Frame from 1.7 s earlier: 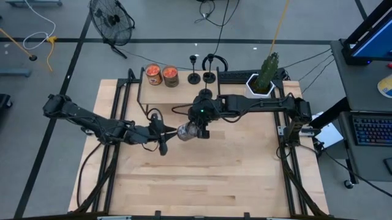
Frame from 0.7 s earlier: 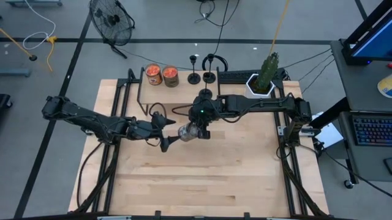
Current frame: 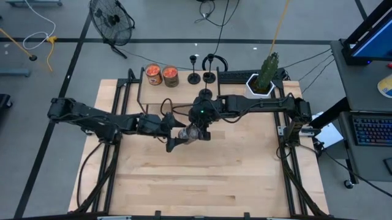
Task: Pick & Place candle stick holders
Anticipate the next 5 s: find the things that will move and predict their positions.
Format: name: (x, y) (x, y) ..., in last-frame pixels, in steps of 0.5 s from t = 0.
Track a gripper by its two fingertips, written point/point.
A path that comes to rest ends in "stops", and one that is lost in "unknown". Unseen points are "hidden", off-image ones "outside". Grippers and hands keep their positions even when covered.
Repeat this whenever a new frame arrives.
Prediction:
gray glass candle jar: (189, 134) (191, 137) (192, 140) (191, 141) (190, 141) (187, 136) (184, 131) (165, 105) (155, 93) stops
robot's left gripper: (186, 127)/(188, 141) (196, 131)/(196, 145) (196, 132)/(197, 146) (198, 132)/(199, 146) (197, 134)/(197, 147) (196, 132)/(198, 145) (190, 129)/(193, 142) (167, 97)/(177, 107) (152, 84)/(165, 90) (151, 85)/(164, 89) (155, 84)/(169, 87)
robot's right gripper: (192, 124)/(192, 124) (192, 126)/(192, 126) (192, 128)/(192, 128) (189, 129)/(189, 129) (189, 129)/(189, 129) (190, 131)/(190, 127) (198, 126)/(198, 120) (213, 122)/(213, 117) (218, 118)/(218, 117) stops

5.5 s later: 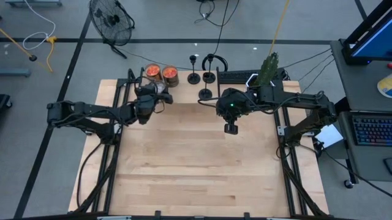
robot's left gripper: (155, 81)/(168, 84) (153, 78)/(168, 82) (149, 72)/(163, 76) (153, 91)/(163, 96) (155, 100)/(162, 102) (157, 97)/(163, 98) (157, 96)/(163, 98) (159, 105)/(164, 108) (153, 110)/(156, 113) (161, 111)/(162, 112) (157, 109)/(157, 109)
robot's right gripper: (220, 115)/(220, 115) (220, 115)/(220, 115) (220, 115)/(220, 115) (220, 116)/(220, 116) (218, 115)/(218, 115) (218, 115)/(218, 115) (219, 115)/(219, 115) (223, 113)/(223, 113) (235, 109)/(235, 109) (246, 116)/(246, 116) (252, 117)/(252, 117)

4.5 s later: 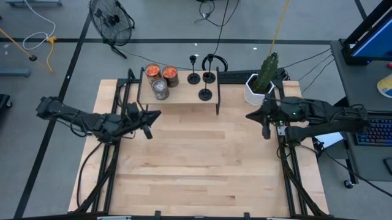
robot's left gripper: (161, 111)/(162, 112) (157, 109)/(157, 109) (155, 114)/(155, 114) (151, 115)/(151, 116) (152, 119)/(152, 119) (153, 121)/(153, 121) (155, 120)/(155, 121) (150, 119)/(150, 120) (152, 120)/(152, 121) stops
robot's right gripper: (246, 116)/(246, 116) (252, 117)/(252, 117) (253, 117)/(253, 117) (256, 115)/(256, 115) (253, 124)/(253, 124) (256, 125)/(256, 125) (253, 127)/(253, 127) (254, 126)/(254, 126) (254, 126)/(254, 126) (248, 130)/(248, 130) (246, 132)/(246, 132)

